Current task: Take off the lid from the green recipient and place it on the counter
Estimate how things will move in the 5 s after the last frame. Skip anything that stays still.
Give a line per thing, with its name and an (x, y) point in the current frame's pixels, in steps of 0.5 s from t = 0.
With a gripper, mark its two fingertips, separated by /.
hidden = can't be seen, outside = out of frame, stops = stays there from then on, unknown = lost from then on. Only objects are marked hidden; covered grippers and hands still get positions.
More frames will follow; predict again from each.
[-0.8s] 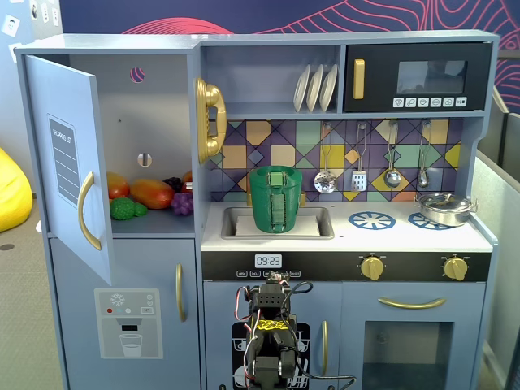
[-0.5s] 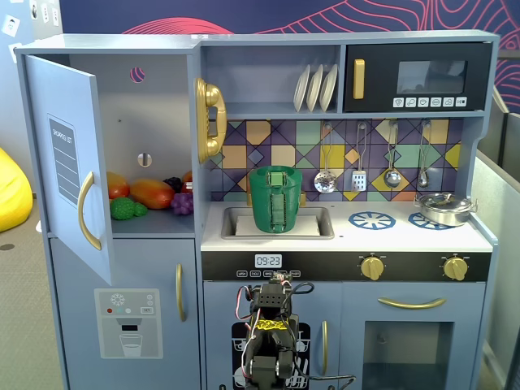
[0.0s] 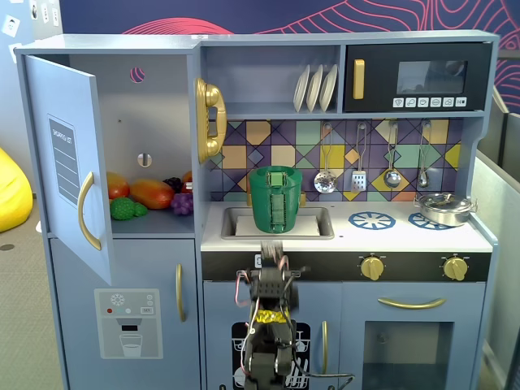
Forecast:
green lid: (275, 176) (275, 176) (275, 176) (275, 176) (275, 176) (276, 171) (308, 164) (361, 180) (369, 208) (367, 224) (366, 225)
black gripper: (268, 275)/(276, 275) (267, 187)/(287, 187) (267, 181)/(289, 181) (267, 178)/(288, 178) (268, 178)/(285, 178) (270, 172)/(283, 172) (299, 166)/(313, 166) (347, 182)/(361, 183) (355, 211)/(368, 212) (353, 226)/(368, 227) (332, 214)/(352, 215)

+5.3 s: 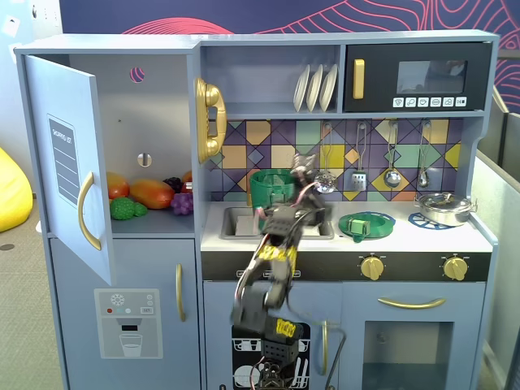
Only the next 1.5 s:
black gripper: (305, 197)/(323, 197) (275, 268)/(282, 268) (271, 301)/(277, 301) (271, 305)/(277, 305)

